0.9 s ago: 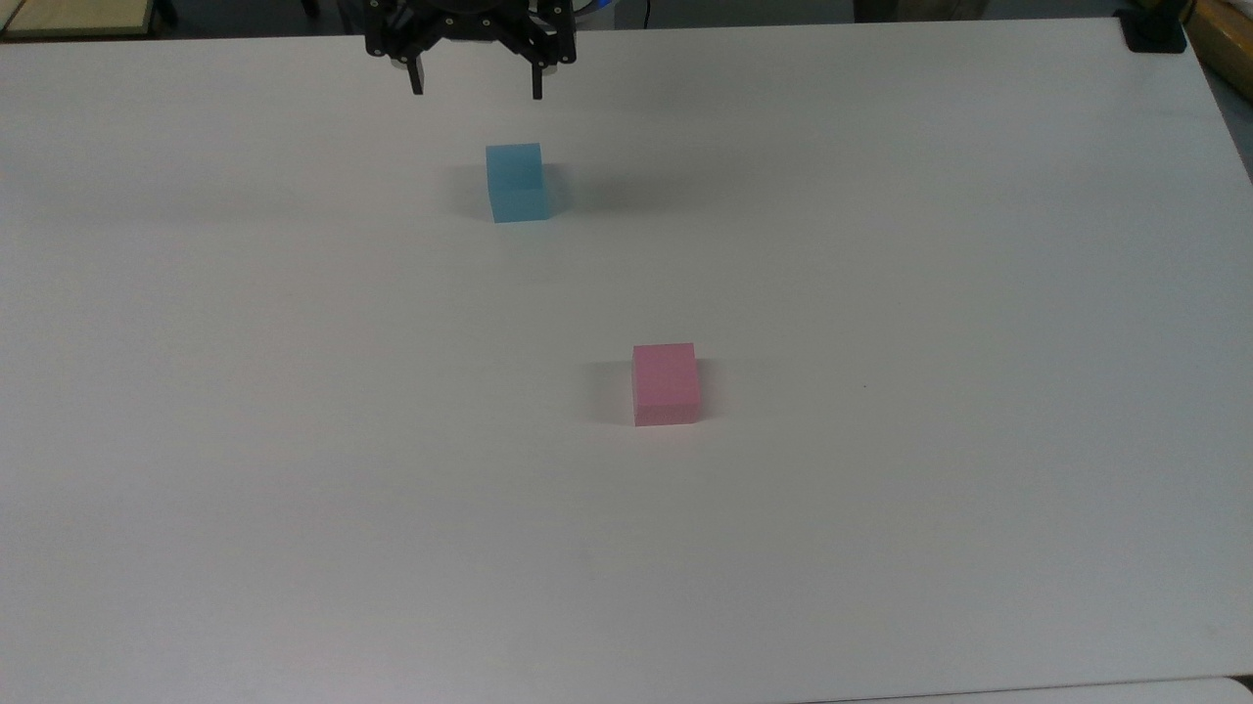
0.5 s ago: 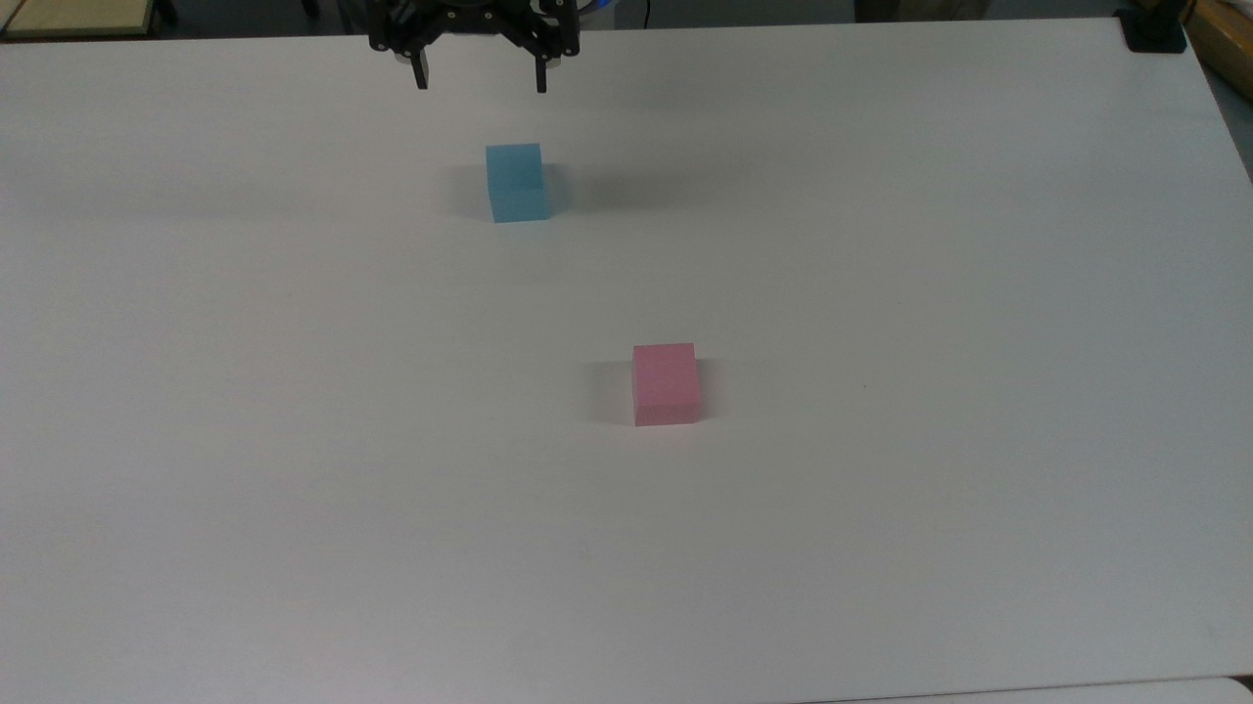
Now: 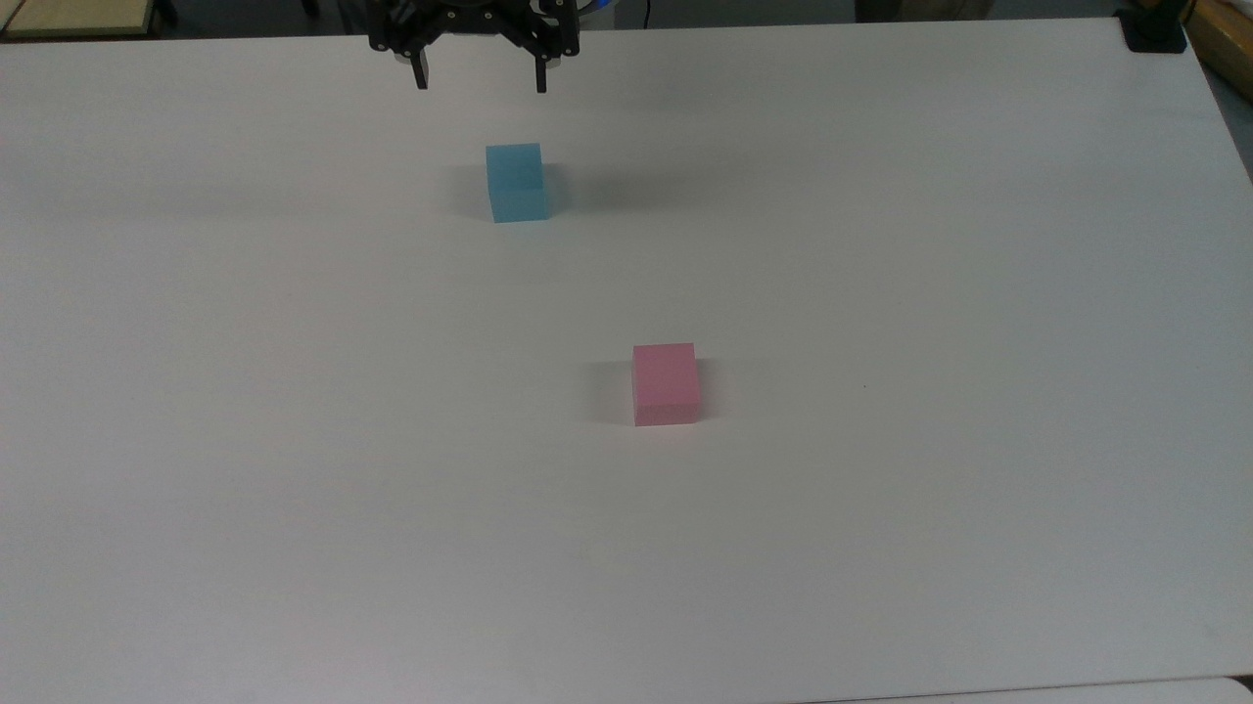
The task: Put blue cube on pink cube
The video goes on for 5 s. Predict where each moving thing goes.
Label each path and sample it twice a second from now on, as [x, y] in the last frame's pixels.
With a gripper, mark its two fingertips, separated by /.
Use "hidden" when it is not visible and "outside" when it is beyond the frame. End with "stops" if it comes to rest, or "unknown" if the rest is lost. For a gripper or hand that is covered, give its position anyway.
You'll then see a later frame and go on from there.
blue cube: [517, 182] [517, 182] [517, 182] [517, 182] [517, 182] [517, 182] [517, 182] [517, 181] [518, 179] [515, 164] [505, 139]
gripper: [424, 85]/[533, 88] [426, 63]/[535, 66] outside/[542, 1] [465, 44]/[558, 38] [478, 105]/[562, 100] [479, 155]/[559, 150] [467, 171]/[546, 168] [481, 189]/[543, 185] [486, 188]/[537, 185] [484, 171]/[540, 166] [470, 145]/[531, 141]

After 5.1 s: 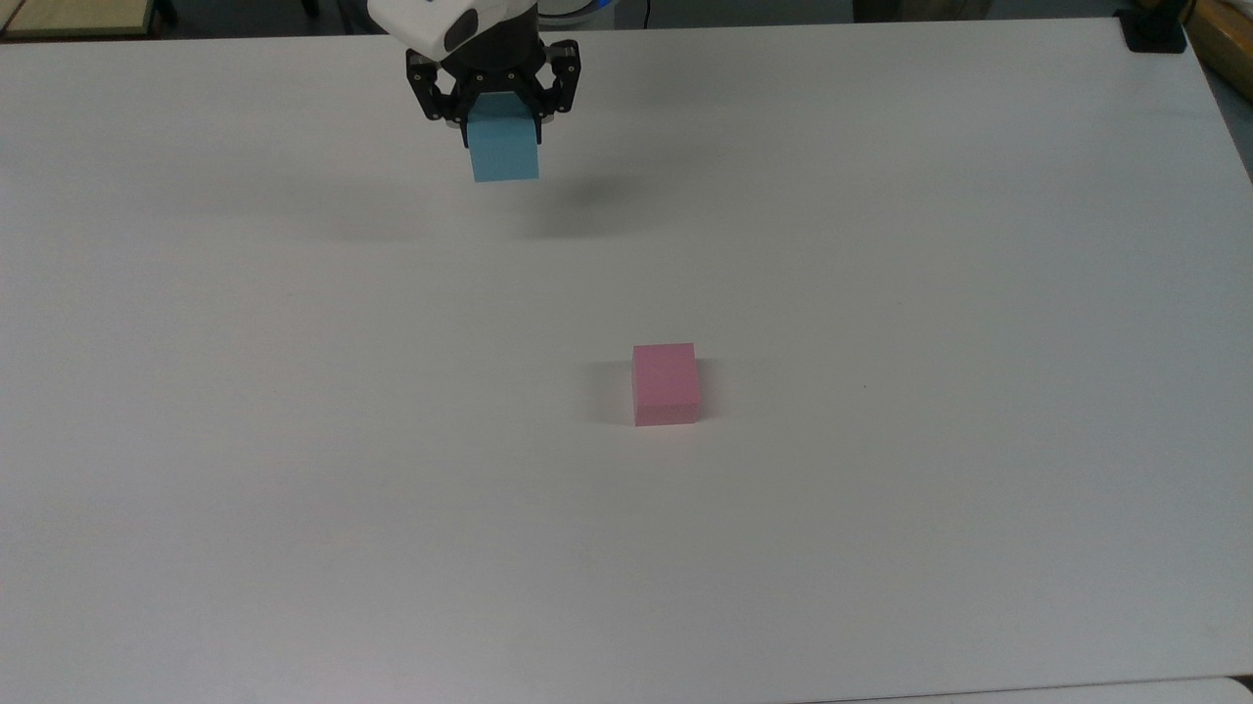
blue cube: [503, 135] [537, 171] [610, 231] [625, 310] [670, 348] [683, 365] [683, 366] [676, 362] [663, 362] stops
gripper: [469, 143]/[530, 139] [501, 178]/[565, 173] [579, 232]/[642, 231] [590, 317]/[652, 317] [637, 352]/[698, 350] [653, 368]/[714, 368] [652, 367]/[713, 367] [648, 364]/[708, 365] [625, 361]/[717, 360] [640, 342]/[732, 340] [626, 308]/[722, 307]

